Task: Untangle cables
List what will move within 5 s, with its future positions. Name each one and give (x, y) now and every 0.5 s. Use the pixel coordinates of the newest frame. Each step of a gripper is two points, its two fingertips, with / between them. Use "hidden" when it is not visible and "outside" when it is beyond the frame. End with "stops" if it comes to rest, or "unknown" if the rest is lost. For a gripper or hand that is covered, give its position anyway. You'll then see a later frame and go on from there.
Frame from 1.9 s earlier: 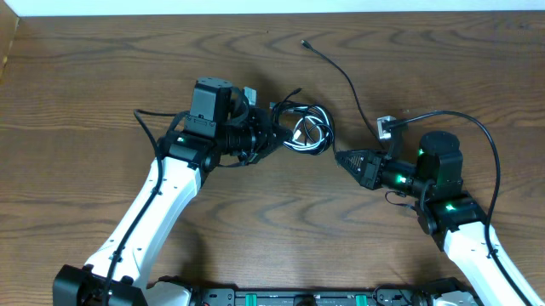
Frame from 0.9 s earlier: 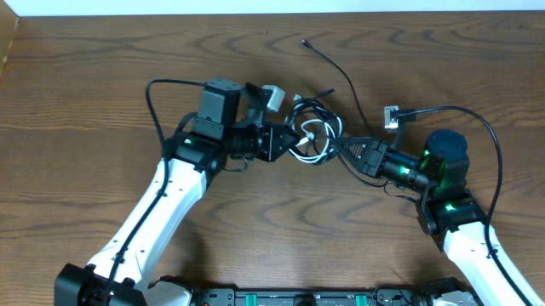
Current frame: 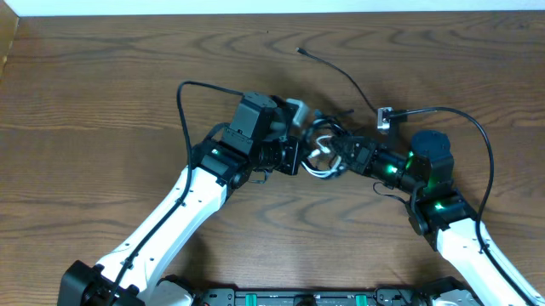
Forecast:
black cable: (339, 139) (336, 134) (345, 138) (347, 138) (342, 140) (331, 143) (327, 144) stops
white cable: (324, 155) (318, 156) (332, 165) (334, 156) (325, 153) (310, 152) (304, 152) stops
robot's left gripper: (306, 149)/(307, 149) (295, 156)/(297, 156) (329, 160)/(330, 161) (335, 155)/(336, 156) (304, 139)/(305, 138) (300, 136)/(301, 135) stops
robot's right gripper: (331, 141)/(331, 141) (339, 135)/(340, 135) (336, 145)/(336, 145) (326, 151)/(339, 148) (347, 147)/(377, 144) (356, 174)/(368, 182) (358, 181)/(359, 182) (353, 178)/(357, 185) (334, 168)/(336, 174) (329, 163)/(331, 170) (321, 164)/(324, 173)

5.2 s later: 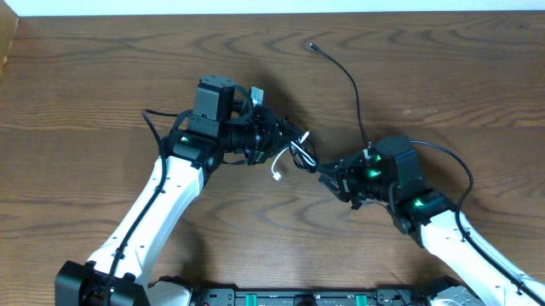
black cable: (321, 146) (320, 149) (320, 150) (324, 148) (325, 146) (324, 148) (327, 143) (309, 154) (304, 156) (312, 149) (319, 133)
white cable: (297, 153) (296, 152) (297, 150) (299, 149) (303, 151) (300, 155) (304, 148) (281, 164) (272, 168) (285, 158) (301, 139)
robot's left gripper: (300, 136)/(301, 135) (299, 135)/(300, 133) (303, 135)/(304, 133) (306, 130)/(306, 128) (303, 131)/(304, 129) (285, 143)/(286, 142) (299, 139)/(299, 137) (285, 154)/(286, 153) (270, 149)/(271, 148) (280, 139)/(281, 138) (296, 126)/(297, 125)
robot's right gripper: (317, 167)/(319, 176) (315, 167)/(316, 177) (315, 167)/(315, 176) (318, 170)/(318, 170) (323, 169)/(325, 173) (320, 177)/(329, 177) (306, 189)/(324, 182) (309, 178)/(330, 181) (317, 175)/(339, 189) (322, 179)/(334, 187) (324, 167)/(336, 173)

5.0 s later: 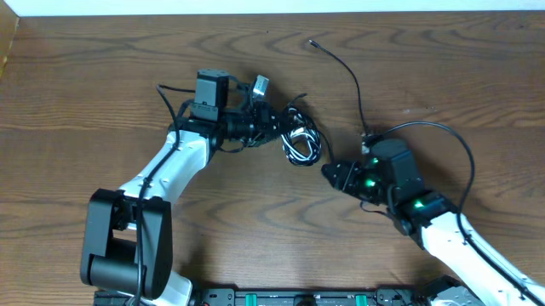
black cable: (319, 133) (324, 134) (328, 139) (328, 141) (328, 142) (327, 143) (323, 146) (325, 143) stops
white cable: (301, 139) (306, 142) (309, 146) (309, 148) (308, 150) (305, 152) (300, 154) (304, 151) stops
robot's left gripper: (296, 126)/(297, 125) (301, 131)/(301, 130) (305, 134)/(305, 134) (309, 137)/(309, 137) (309, 137)/(309, 136) (308, 136)/(309, 135) (309, 137)/(310, 136) (310, 136)/(310, 135) (306, 131)/(307, 131) stops
robot's right gripper: (324, 167)/(336, 173) (330, 160)/(338, 165) (330, 161)/(333, 165) (328, 164)/(329, 165) (324, 159)/(329, 165) (323, 158)/(328, 163) (315, 169)/(315, 169) (344, 174)/(344, 174) (380, 174)/(385, 179) (333, 163)/(338, 170) (325, 159)/(328, 163)

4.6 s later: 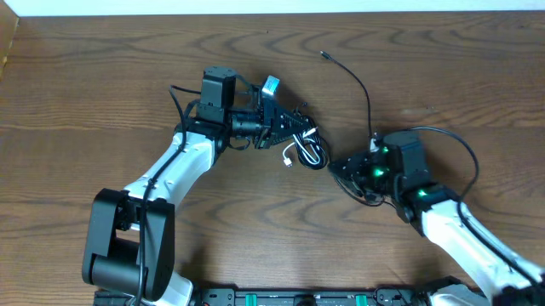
black cable: (326, 139) (326, 139) (325, 139) (324, 140) (323, 139) (317, 135) (312, 130) (315, 130) (318, 132) stops
white cable: (305, 148) (304, 148) (304, 148) (302, 148) (299, 147) (292, 140) (285, 134) (290, 138) (296, 141) (301, 144) (300, 145)
robot's left gripper: (308, 127)/(308, 126) (308, 127)/(308, 126) (308, 127)/(308, 126) (308, 128)/(308, 127) (308, 129)/(309, 128) (308, 128)/(308, 127) (285, 113)/(286, 113) (295, 121)/(296, 121) (303, 127)/(303, 126) stops
robot's right gripper: (329, 165)/(333, 171) (327, 158)/(329, 163) (329, 155)/(332, 161) (318, 159)/(321, 166) (317, 151)/(320, 163) (317, 157)/(317, 157) (365, 178)/(365, 178) (347, 153)/(356, 159) (320, 157)/(331, 164) (322, 149)/(333, 156) (318, 154)/(329, 160)

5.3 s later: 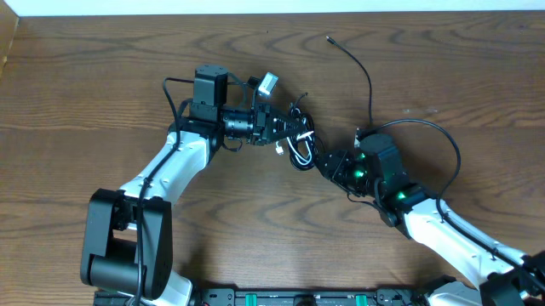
black cable: (319, 135) (320, 139) (303, 116) (278, 90) (280, 93) (284, 97) (297, 103) (310, 110) (312, 112) stops
white cable: (297, 145) (299, 145) (276, 125) (243, 99) (250, 100) (259, 103) (273, 112) (287, 120) (293, 119) (293, 119) (288, 120)
robot's left gripper: (303, 129)/(304, 129) (304, 127)/(304, 126) (290, 95)/(290, 95) (215, 73)/(215, 72) (203, 68)/(203, 67) (260, 71)/(260, 70) (283, 79)/(283, 77) (295, 86)/(294, 84) (295, 85)/(295, 84) (297, 86)/(297, 85) (293, 82)/(292, 80)
robot's right gripper: (315, 159)/(325, 166) (315, 165)/(316, 165) (322, 194)/(322, 194) (394, 199)/(394, 199) (406, 185)/(413, 191) (331, 175)/(343, 169) (302, 163)/(325, 148) (302, 151)/(303, 150) (295, 174)/(308, 164) (295, 161)/(309, 152) (296, 165)/(296, 165)

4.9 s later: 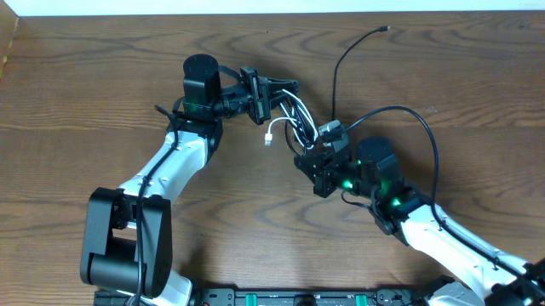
black cable: (312, 112) (298, 128) (279, 119) (279, 120) (286, 126) (289, 128) (289, 131) (287, 138) stops
white cable: (294, 118) (266, 128) (232, 129) (235, 131) (251, 139) (255, 141) stops
robot's left gripper: (296, 84)/(296, 82) (254, 97)/(254, 96) (208, 106)/(207, 105) (228, 112)/(227, 110) (243, 121)/(243, 119) stops
robot's right gripper: (295, 161)/(295, 161) (356, 170)/(356, 170) (462, 178)/(462, 178) (382, 160)/(400, 157) (303, 167)/(318, 153) (283, 173)/(298, 159) (283, 169)/(283, 168) (296, 178)/(296, 178) (369, 170)/(375, 167) (290, 180)/(306, 168) (259, 185)/(272, 177)

